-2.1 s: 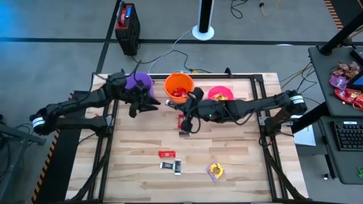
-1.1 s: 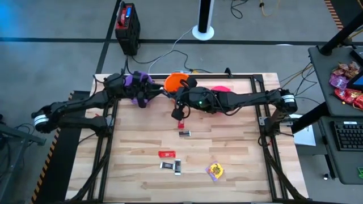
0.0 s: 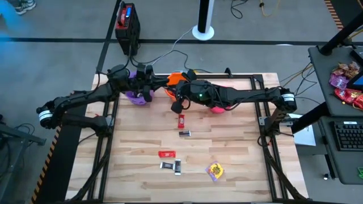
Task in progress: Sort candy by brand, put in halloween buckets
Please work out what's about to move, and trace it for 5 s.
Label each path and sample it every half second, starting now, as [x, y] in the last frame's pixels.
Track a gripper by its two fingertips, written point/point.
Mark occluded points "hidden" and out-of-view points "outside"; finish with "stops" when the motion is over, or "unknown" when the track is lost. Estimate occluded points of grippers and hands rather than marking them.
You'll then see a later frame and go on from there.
brown and silver chocolate bar: [166, 87] [166, 83] [164, 103] [162, 107] hidden hidden hidden [162, 107] [162, 107] [161, 107] hidden
robot's left gripper: [169, 80]/[169, 80] [168, 75]/[168, 75] [164, 74]/[164, 74] [152, 106]/[152, 106] [164, 104]/[164, 104] [167, 111]/[167, 111] [170, 115]/[170, 115] [160, 109]/[160, 109] [164, 112]/[164, 112] stops
robot's right gripper: [169, 87]/[169, 86] [168, 83]/[169, 79] [172, 81]/[173, 80] [184, 80]/[184, 80] [185, 78]/[185, 78] [185, 78]/[185, 78] [186, 81]/[186, 81] [185, 93]/[185, 93] stops

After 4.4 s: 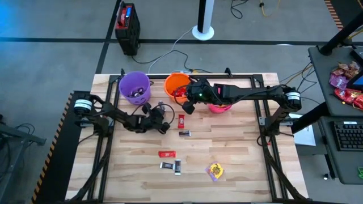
brown and silver chocolate bar: [161, 107] hidden hidden hidden [154, 130] [156, 131] [157, 132] [157, 130] [157, 126] hidden hidden
robot's left gripper: [165, 111]/[165, 111] [164, 109]/[164, 109] [157, 122]/[157, 122] [156, 131]/[156, 131] [153, 138]/[153, 138] [155, 127]/[154, 128] [157, 128]/[152, 134] [157, 132]/[157, 133] [156, 119]/[156, 119] [138, 87]/[138, 87] [136, 87]/[136, 87]
robot's right gripper: [184, 94]/[185, 94] [185, 94]/[185, 94] [185, 94]/[185, 94] [185, 94]/[185, 94] [188, 99]/[188, 99] [188, 101]/[188, 101] [188, 101]/[188, 101] [188, 101]/[188, 101] [189, 97]/[189, 96] [191, 61]/[191, 61] [197, 53]/[197, 53]

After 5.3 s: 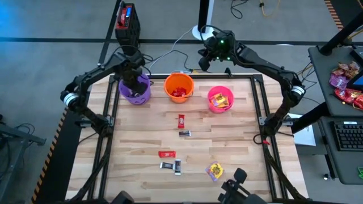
robot's left gripper: [134, 90]/[134, 90] [131, 87]/[134, 89] [142, 78]/[145, 80] [151, 89]/[152, 92] [146, 86]/[148, 89] [146, 87]/[148, 89] [146, 87]/[147, 90] [146, 88]/[148, 91] [146, 90]/[147, 93] [143, 97]/[144, 101] [143, 97]/[144, 100]
robot's right gripper: [198, 52]/[198, 52] [198, 53]/[198, 53] [190, 80]/[190, 80] [186, 113]/[186, 113] [180, 121]/[180, 120] [176, 123]/[182, 120] [179, 124]/[184, 120] [180, 123]/[185, 119] [180, 128]/[183, 125] [177, 126]/[178, 124] [170, 107]/[171, 105]

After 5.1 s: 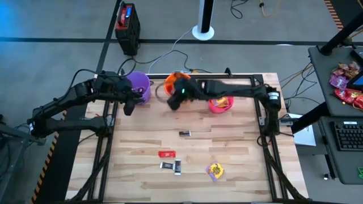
brown and silver chocolate bar: [184, 134] [184, 134] [184, 134] [184, 134] [184, 134] [184, 134] [182, 132] [170, 131] [159, 125] [158, 118] [157, 111]
robot's left gripper: [143, 97]/[144, 100] [143, 97]/[144, 100] [143, 104]/[144, 107] [144, 100]/[146, 103] [144, 99]/[146, 103] [146, 99]/[147, 103] [146, 100]/[148, 103] [148, 104]/[148, 108] [152, 120]/[150, 125] [156, 114]/[155, 119] [155, 114]/[155, 114]
robot's right gripper: [173, 96]/[174, 95] [178, 84]/[181, 82] [179, 96]/[183, 91] [189, 134]/[188, 128] [184, 138]/[185, 131] [184, 137]/[185, 132] [183, 135]/[183, 135] [172, 131]/[172, 131] [161, 125]/[161, 125] [158, 116]/[158, 116] [157, 110]/[157, 110]

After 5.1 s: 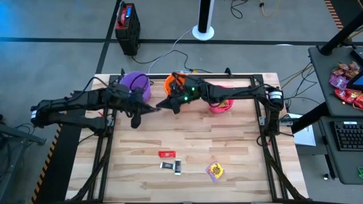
brown and silver chocolate bar: [157, 109] [151, 104] [145, 98] [140, 92] stops
yellow and purple candy packet: [215, 171] [215, 171] [215, 171] [215, 171] [215, 171] [215, 171] hidden hidden hidden [220, 101] [222, 101]
robot's left gripper: [154, 111]/[154, 111] [139, 88]/[139, 88] [134, 92]/[136, 93] [132, 89]/[135, 91] [127, 84]/[130, 86] [126, 83]/[129, 86] [126, 83]/[129, 85] [126, 83]/[130, 86] [127, 84]/[130, 86] [127, 84]/[130, 86] [133, 93]/[135, 95]
robot's right gripper: [157, 106]/[157, 106] [161, 88]/[161, 88] [180, 95]/[180, 94] [209, 130]/[210, 129] [226, 169]/[225, 165] [218, 172]/[216, 165] [218, 169]/[217, 168] [208, 142]/[208, 142] [217, 92]/[218, 92] [222, 100]/[223, 99] [219, 96]/[225, 94]

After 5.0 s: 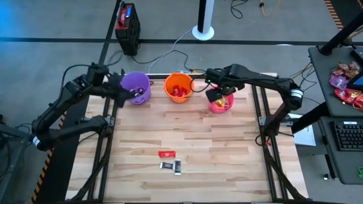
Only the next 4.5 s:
red candy bar: [167, 154] [167, 154] [167, 154] [167, 154] [169, 154] [170, 142] [171, 113] [172, 84] [178, 90] [180, 92]
robot's left gripper: [133, 93]/[135, 95] [146, 123]/[146, 127] [160, 149]/[161, 154] [166, 149]/[166, 160] [167, 150]/[168, 159] [170, 153]/[170, 156] [170, 132]/[171, 135] [173, 84]/[175, 86] [176, 81]/[177, 84] [173, 91]/[174, 96]
robot's right gripper: [219, 96]/[225, 94] [213, 91]/[219, 88] [213, 91]/[218, 87] [215, 92]/[219, 88] [214, 94]/[218, 90] stops

